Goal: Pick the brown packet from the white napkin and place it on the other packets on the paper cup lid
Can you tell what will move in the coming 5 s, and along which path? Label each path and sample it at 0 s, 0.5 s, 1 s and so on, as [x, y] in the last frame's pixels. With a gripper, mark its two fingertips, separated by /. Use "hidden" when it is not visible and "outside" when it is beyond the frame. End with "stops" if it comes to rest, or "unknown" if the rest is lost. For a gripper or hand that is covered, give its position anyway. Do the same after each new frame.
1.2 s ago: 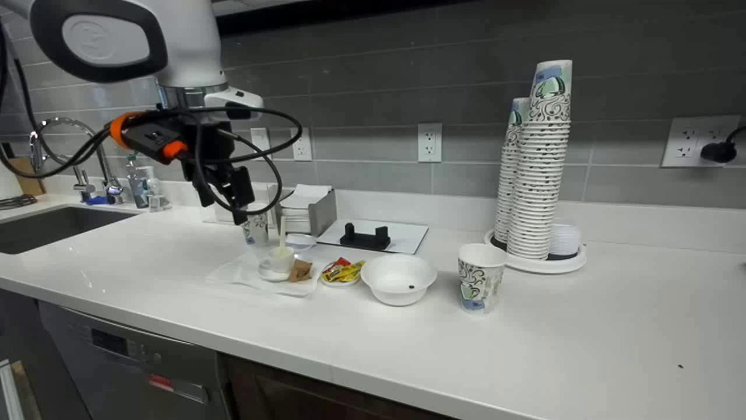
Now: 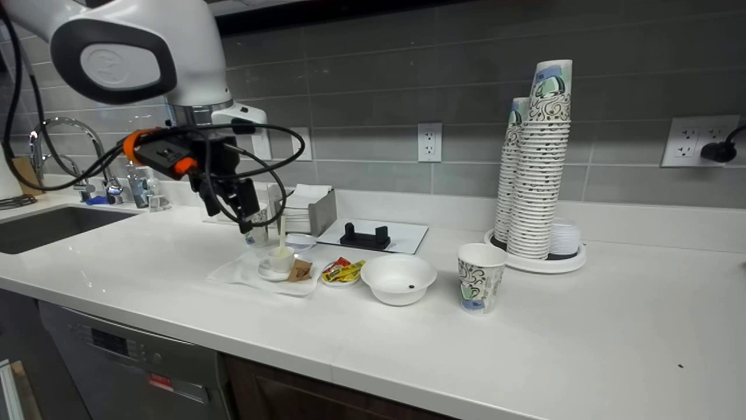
brown packet: [300, 271] [300, 271] [300, 271] [300, 271] [300, 271] [300, 272] [300, 272] [300, 265] [306, 251] [325, 237] [340, 250]
gripper: [247, 231]/[218, 216] [272, 243]/[242, 231] [283, 259]/[262, 252] [295, 261]/[277, 255] [302, 265]/[285, 259] [300, 265]/[289, 259] [300, 265]/[292, 261] [297, 264]/[296, 264] [301, 241]/[301, 241] [323, 228]/[322, 228] [336, 248]/[336, 247]

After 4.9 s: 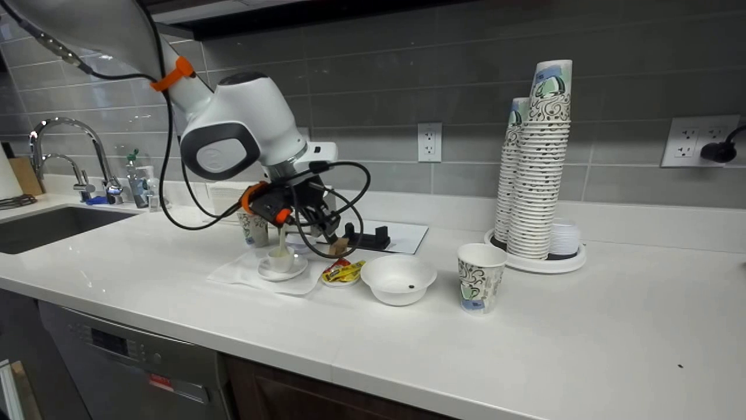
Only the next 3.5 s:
brown packet: [338, 246] [345, 262] stops
gripper: [333, 241]/[333, 241] [343, 262]/[343, 262] [342, 263]/[341, 263] [339, 258]/[338, 258] [337, 259]/[326, 255] [333, 251]/[310, 241] [333, 240]/[306, 231] [308, 212]/[279, 202]

